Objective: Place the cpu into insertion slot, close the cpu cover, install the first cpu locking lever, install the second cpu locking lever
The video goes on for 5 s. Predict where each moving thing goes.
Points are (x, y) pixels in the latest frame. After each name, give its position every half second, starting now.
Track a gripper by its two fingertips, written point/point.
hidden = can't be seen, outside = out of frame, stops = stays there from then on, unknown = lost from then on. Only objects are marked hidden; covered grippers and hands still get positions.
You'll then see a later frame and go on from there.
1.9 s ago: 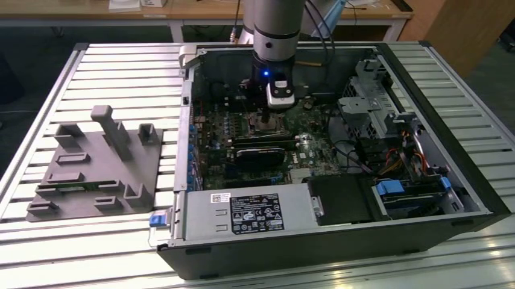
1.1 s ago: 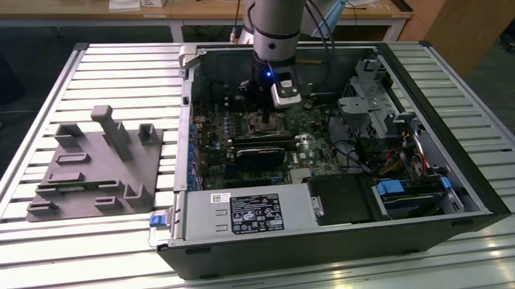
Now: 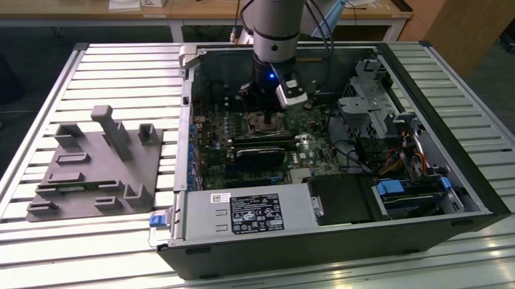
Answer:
gripper: (269, 125)/(268, 125) (270, 125)/(269, 125) (271, 126)/(270, 126) (269, 126)/(269, 126) (266, 126)/(266, 126) (262, 126)/(262, 126) (258, 126)/(258, 126) stops

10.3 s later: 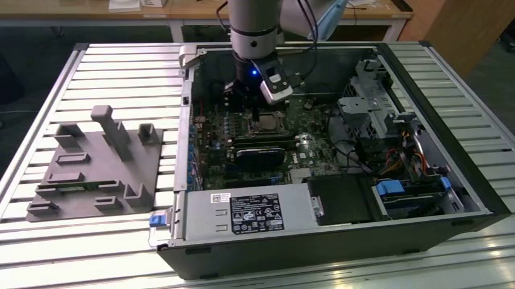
gripper: (257, 122)/(257, 122) (259, 122)/(259, 122) (265, 122)/(265, 122) (269, 122)/(269, 122) (269, 121)/(269, 121) (270, 118)/(269, 118) (270, 116)/(269, 116) (270, 116)/(269, 116) (270, 116)/(269, 116) (269, 116)/(268, 116) (265, 116)/(265, 116)

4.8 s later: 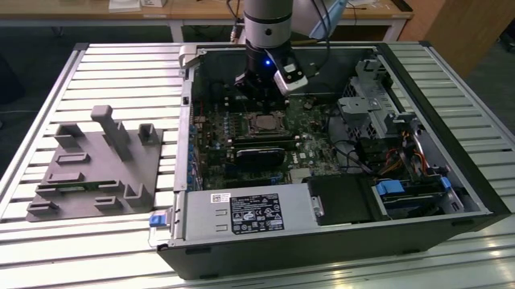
gripper: (267, 116)/(267, 116) (261, 116)/(261, 116) (256, 117)/(256, 117) (251, 117)/(251, 117) (246, 117)/(246, 117) (242, 118)/(241, 118) (240, 116)/(239, 116) (239, 113)/(239, 113) (238, 109)/(238, 109) stops

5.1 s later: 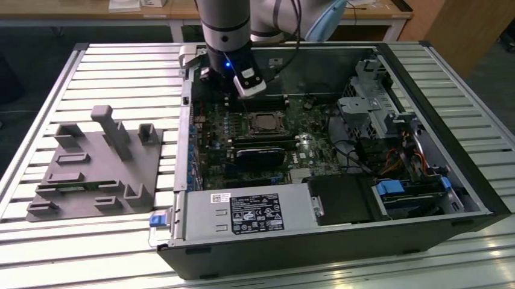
second metal cpu locking lever: (242, 102) (242, 102) (242, 102) (242, 102) (244, 101) (247, 101) (252, 102) (260, 105) stops
gripper: (237, 105)/(237, 105) (237, 104)/(237, 104) (237, 102)/(237, 102) (237, 102)/(237, 102) (240, 102)/(240, 102) (244, 102)/(244, 102) (248, 102)/(248, 102) (251, 102)/(250, 102) (251, 102)/(251, 102) (252, 102)/(251, 102) (259, 101)/(259, 101)

